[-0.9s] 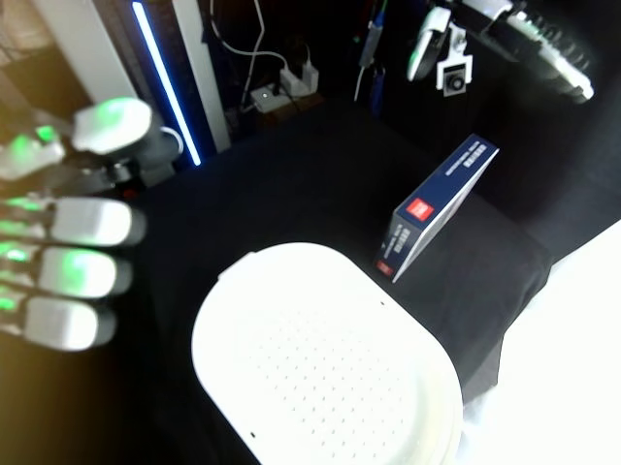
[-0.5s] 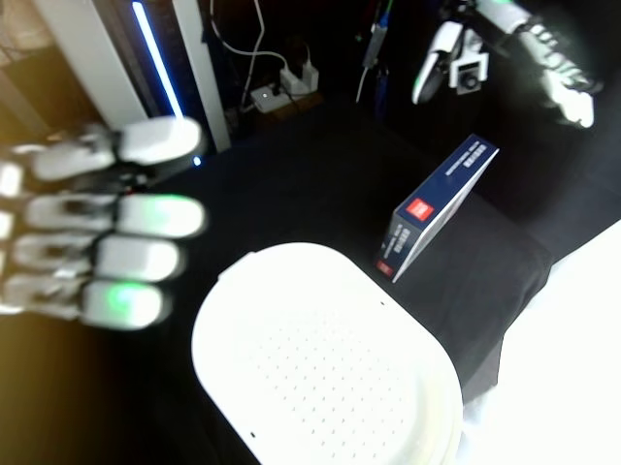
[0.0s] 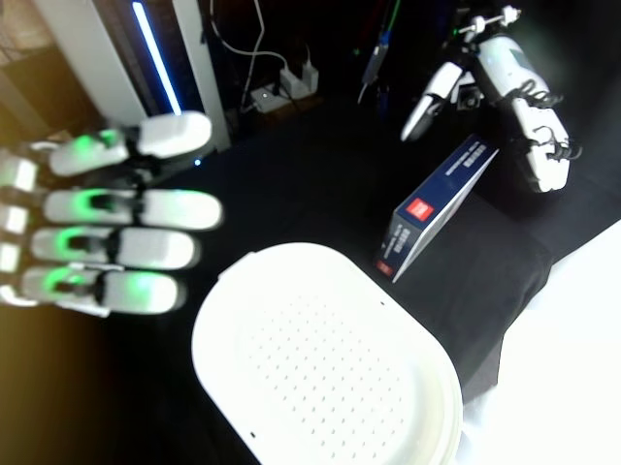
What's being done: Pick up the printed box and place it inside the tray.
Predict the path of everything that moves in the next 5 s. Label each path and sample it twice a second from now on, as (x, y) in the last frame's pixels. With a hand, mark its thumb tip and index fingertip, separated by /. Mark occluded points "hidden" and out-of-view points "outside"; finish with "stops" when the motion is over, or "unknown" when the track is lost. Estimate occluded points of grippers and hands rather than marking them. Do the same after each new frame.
printed calculator box: (435, 208) (435, 208) (423, 204) (419, 186) (415, 168) (405, 154) (366, 160) (335, 166) (331, 171) (331, 182) (335, 219)
left robot hand: (175, 163)/(209, 128) (179, 161)/(213, 126) (186, 163)/(217, 132) (213, 166)/(257, 150) (239, 168)/(296, 169) (262, 169)/(334, 180) (270, 164)/(369, 158) (278, 161)/(392, 145) (283, 170)/(369, 168) (285, 180)/(355, 188) (284, 208)/(354, 226)
right robot hand: (405, 139)/(543, 188) (407, 157)/(530, 207) (427, 167)/(452, 201) (424, 143)/(454, 178) (421, 120)/(456, 154) (415, 103)/(452, 137) (396, 109)/(423, 146) (379, 113)/(399, 156) (374, 104)/(393, 169) (352, 89)/(446, 174) (331, 77)/(531, 169)

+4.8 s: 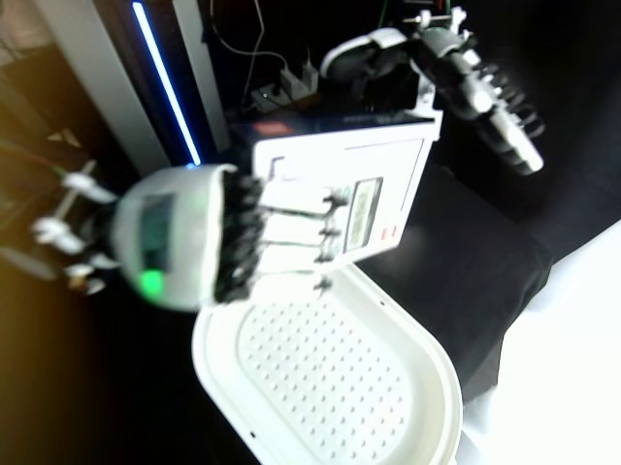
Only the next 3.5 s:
printed calculator box: (334, 193) (337, 258) (340, 324) (329, 331) (318, 339) (296, 312) (365, 321) (356, 353)
left robot hand: (283, 189)/(355, 198) (285, 237)/(351, 269) (286, 286)/(347, 341) (292, 273)/(386, 322) (296, 254)/(435, 298) (289, 211)/(413, 219) (292, 229)/(414, 259) (289, 219)/(412, 244)
right robot hand: (325, 74)/(530, 171) (341, 82)/(533, 166) (357, 91)/(537, 162) (357, 91)/(510, 150) (356, 91)/(470, 139) (356, 91)/(475, 137) stops

